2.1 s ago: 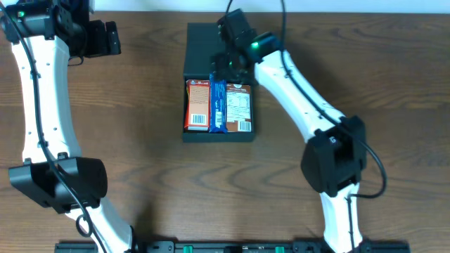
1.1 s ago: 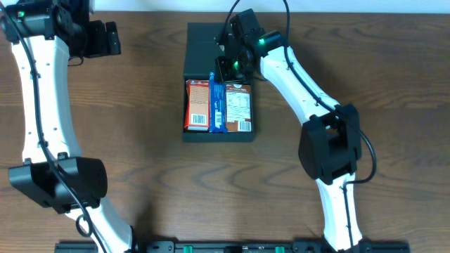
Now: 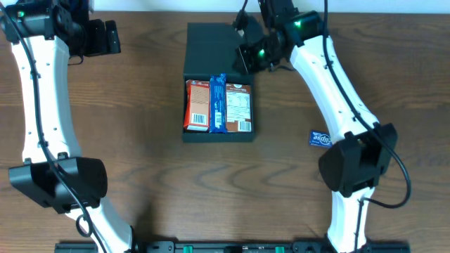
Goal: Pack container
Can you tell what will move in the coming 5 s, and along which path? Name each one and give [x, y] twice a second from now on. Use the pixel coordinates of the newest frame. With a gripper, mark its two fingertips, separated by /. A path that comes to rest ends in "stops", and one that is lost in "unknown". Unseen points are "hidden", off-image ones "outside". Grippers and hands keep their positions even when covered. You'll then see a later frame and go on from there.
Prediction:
robot's right gripper: [234, 70]/[234, 70] [227, 109]/[227, 109] [222, 121]/[222, 121] [216, 123]/[216, 123] [215, 127]/[215, 127] [216, 82]/[216, 82] [195, 98]/[195, 98] [194, 104]/[194, 104] [192, 104]/[192, 104] [204, 80]/[204, 80] [313, 73]/[313, 73]

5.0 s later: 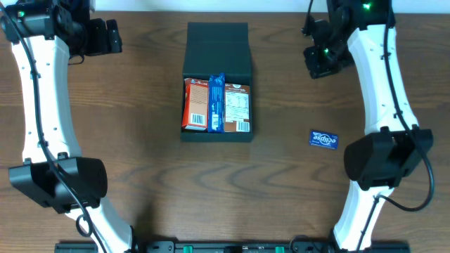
blue Eclipse gum pack: [323, 139] [323, 139] [323, 139] [323, 139] [323, 139] [323, 139] [320, 131] [308, 99] [293, 71] [243, 93] [234, 109]
robot's left gripper: [84, 46]/[120, 42] [83, 45]/[120, 41] [82, 40]/[119, 36] [82, 40]/[119, 36] [82, 40]/[119, 36] [82, 37]/[118, 33] [82, 37]/[118, 33] [82, 37]/[118, 33] [82, 37]/[118, 33] [82, 38]/[119, 34] [83, 45]/[120, 41]
robot's right gripper: [315, 73]/[315, 73] [347, 86]/[347, 86] [313, 135]/[345, 138] [307, 137]/[340, 143] [311, 131]/[343, 139] [309, 139]/[337, 146] [311, 138]/[334, 144] [310, 129]/[333, 135] [275, 69]/[298, 64] [232, 108]/[241, 84] [237, 122]/[241, 99]

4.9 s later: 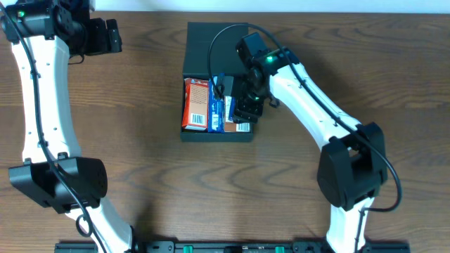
dark green box with hinged lid: [217, 83] [217, 83] [217, 83] [217, 83] [217, 83] [217, 83] [217, 82] [217, 79] [218, 75] [218, 71] [218, 70]
blue Eclipse gum pack: [233, 109] [241, 110] stops
robot's left gripper: [83, 45]/[120, 41] [83, 45]/[120, 41] [127, 30]/[130, 29] [172, 55]/[172, 55] [179, 55]/[179, 55] [180, 54]/[180, 53] [187, 60]/[187, 59] [191, 45]/[191, 45] [193, 29]/[193, 29] [192, 23]/[192, 22] [183, 19]/[184, 19]
robot's right gripper: [236, 121]/[240, 98] [240, 123]/[243, 92] [262, 37]/[262, 37] [255, 63]/[255, 63] [256, 66]/[256, 66] [250, 65]/[250, 65] [248, 66]/[248, 66] [244, 58]/[244, 58] [246, 41]/[246, 41] [246, 25]/[246, 25] [239, 12]/[239, 12]

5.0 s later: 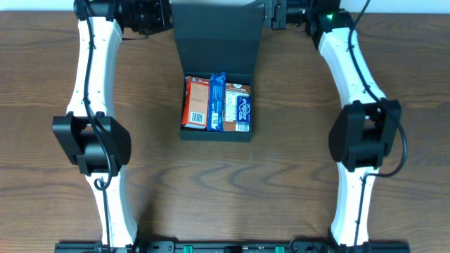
dark green box with hinged lid: [218, 70] [217, 88] [216, 106] stops
robot's left gripper: [183, 19]/[184, 19] [177, 31]/[177, 31] [174, 31]/[175, 31] [200, 64]/[201, 64] [214, 101]/[214, 101] [218, 119]/[219, 120] [220, 122]/[220, 122] [222, 128]/[222, 128] stops
robot's right gripper: [239, 12]/[239, 12] [235, 7]/[235, 7] outside [299, 16]/[299, 16] [299, 61]/[299, 61] [285, 101]/[285, 101] [240, 153]/[240, 153] [227, 163]/[227, 163] [231, 150]/[231, 150] [231, 144]/[231, 144] [231, 143]/[231, 143]

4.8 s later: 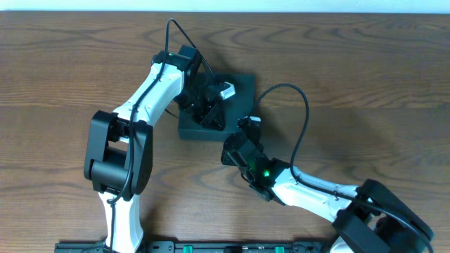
robot's left gripper: [223, 127]/[224, 128] [208, 115]/[208, 116] [158, 91]/[185, 103] [154, 92]/[185, 103] [143, 92]/[177, 108] [140, 138]/[173, 150] [148, 155]/[178, 164] stops
robot's right gripper: [232, 141]/[232, 141] [240, 132]/[240, 132] [248, 146]/[283, 134] [253, 166]/[288, 154] [251, 169]/[286, 158] [251, 173]/[284, 162] [251, 174]/[284, 162] [251, 174]/[284, 162] [251, 174]/[284, 162] [251, 171]/[285, 160] [281, 176]/[317, 168]

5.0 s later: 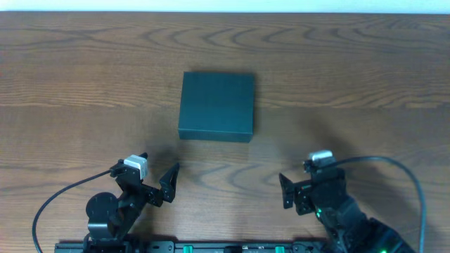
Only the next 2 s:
robot's right gripper: [281, 176]/[317, 168] [277, 177]/[310, 168] stops

